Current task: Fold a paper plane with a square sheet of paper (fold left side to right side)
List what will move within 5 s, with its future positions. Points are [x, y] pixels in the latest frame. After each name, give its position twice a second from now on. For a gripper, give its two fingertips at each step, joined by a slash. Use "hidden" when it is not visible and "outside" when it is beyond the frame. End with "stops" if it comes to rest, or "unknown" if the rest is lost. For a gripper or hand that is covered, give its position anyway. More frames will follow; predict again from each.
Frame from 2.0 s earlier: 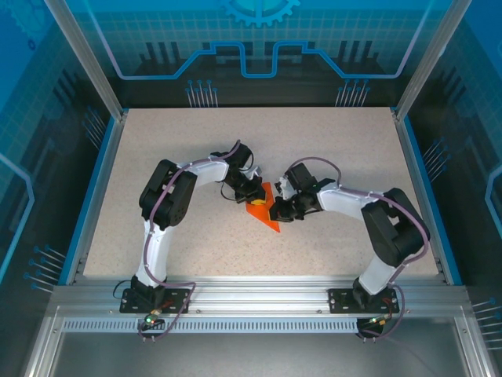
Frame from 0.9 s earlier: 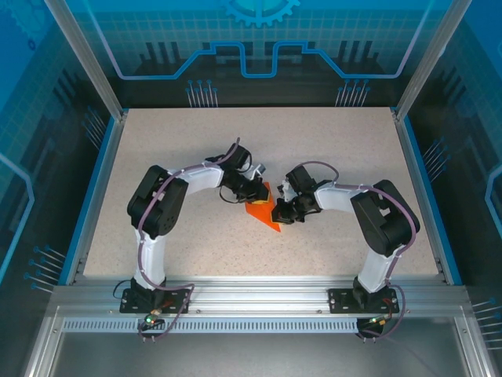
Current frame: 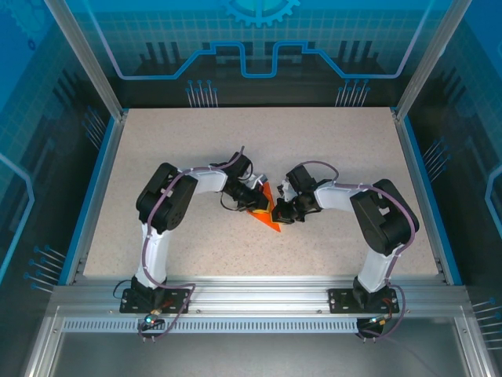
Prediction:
orange folded paper: [261, 205] [261, 205] [261, 205] [260, 204] [260, 203] [260, 203] [260, 203] [260, 203] [260, 203] [261, 203] [263, 185]
robot's left gripper: [268, 212]/[268, 212] [267, 211]/[267, 211] [256, 200]/[256, 200] [251, 193]/[251, 193] [245, 183]/[245, 183] [231, 180]/[236, 178] [239, 195]/[247, 190] [250, 196]/[258, 192] [252, 196]/[259, 192] [259, 194]/[263, 192] [262, 176]/[263, 176]
robot's right gripper: [273, 222]/[273, 222] [274, 222]/[274, 222] [274, 222]/[274, 222] [273, 221]/[273, 221] [273, 221]/[273, 221] [271, 221]/[271, 221] [268, 205]/[275, 207] [275, 204]/[284, 204] [277, 200]/[287, 200] [278, 204]/[289, 205] [273, 202]/[288, 206]

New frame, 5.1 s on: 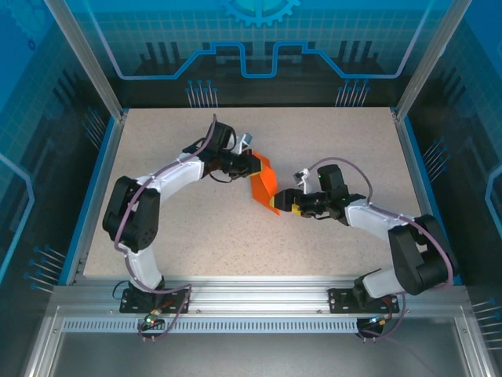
orange folded paper: [264, 181] [264, 174] [269, 176] [273, 180] [275, 187] [278, 194] [278, 198] [278, 199] [277, 201] [275, 202] [273, 204]
robot's left gripper: [262, 170]/[262, 170] [263, 163]/[264, 163] [265, 167]/[266, 166] [242, 166]/[254, 160] [199, 160]/[221, 154] [184, 160]/[208, 152] [187, 164]/[211, 156] [214, 174]/[234, 165] [247, 190]/[263, 181] [262, 189]/[264, 188] [262, 189]/[263, 188]
robot's right gripper: [271, 203]/[285, 208] [262, 201]/[269, 206] [272, 189]/[274, 191] [281, 189]/[281, 189] [284, 190]/[285, 189] [285, 200]/[286, 199] [273, 217]/[281, 206] [280, 206]/[302, 196] [291, 201]/[314, 203] [286, 200]/[307, 201] [287, 189]/[304, 190]

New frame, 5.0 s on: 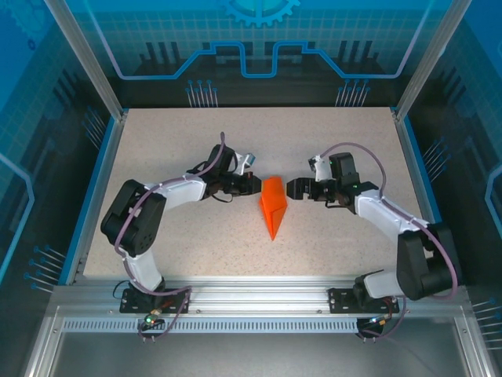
robot's left gripper: [262, 189]/[263, 188] [266, 191]/[266, 191] [266, 192]/[266, 192] [265, 195]/[265, 195] [266, 194]/[266, 194] [265, 195]/[265, 195] [264, 197]/[264, 197] [264, 197]/[264, 197] [252, 186]/[262, 189] [263, 210]/[277, 221] [261, 214]/[274, 227]
robot's right gripper: [287, 189]/[304, 190] [281, 194]/[293, 192] [283, 195]/[288, 194] [285, 195]/[290, 193] [282, 200]/[288, 199] [284, 199]/[287, 199] [285, 201]/[288, 200] [286, 201]/[287, 201] [283, 200]/[283, 200] [279, 191]/[279, 191] [279, 193]/[279, 193]

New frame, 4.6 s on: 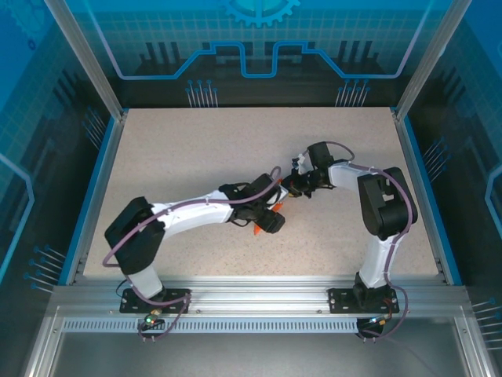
robot's left gripper: [264, 212]/[278, 223] [260, 213]/[274, 226] [259, 216]/[266, 222] [262, 217]/[264, 220] [264, 218]/[266, 220] [264, 213]/[265, 213] [265, 213]/[266, 213] [263, 211]/[263, 211] [263, 210]/[263, 210] stops
robot's right gripper: [279, 191]/[279, 191] [279, 193]/[279, 193] [279, 194]/[279, 194] [280, 194]/[280, 194] [299, 181]/[306, 185] [302, 197]/[312, 201] [286, 196]/[295, 199] [272, 194]/[281, 197] [265, 189]/[273, 192] stops

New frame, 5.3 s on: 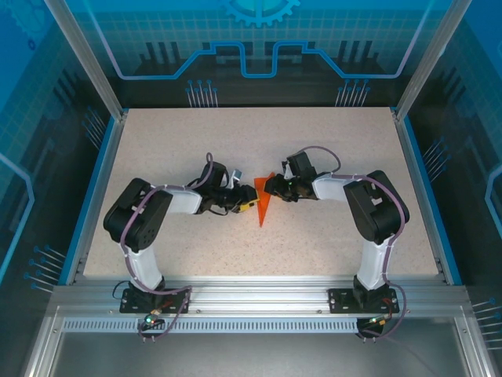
robot's left gripper: [253, 204]/[259, 199] [256, 198]/[261, 194] [259, 196]/[260, 196] [257, 198]/[257, 198] [257, 197]/[257, 197] [258, 197]/[258, 197] [258, 197]/[258, 197] [258, 197]/[258, 197] [256, 196]/[259, 194] [258, 194]/[261, 192] [264, 213]/[267, 211]
robot's right gripper: [266, 190]/[273, 194] [266, 190]/[273, 194] [266, 191]/[273, 194] [265, 190]/[273, 194] [268, 190]/[277, 193] [262, 181]/[265, 182] [263, 189]/[266, 190] [265, 192]/[268, 193] stops

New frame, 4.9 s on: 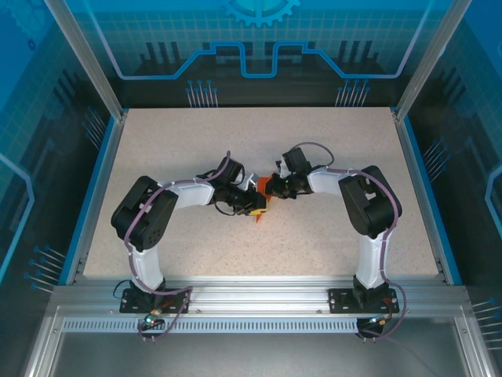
robot's right gripper: [267, 193]/[269, 193] [267, 193]/[269, 193] [266, 193]/[268, 193] [268, 188]/[269, 188] [262, 199]/[263, 199] [264, 200]/[265, 200] [268, 198]/[269, 198] [272, 193]/[273, 193] [274, 188]/[275, 188] [278, 181]/[279, 182] [281, 174]/[282, 175]

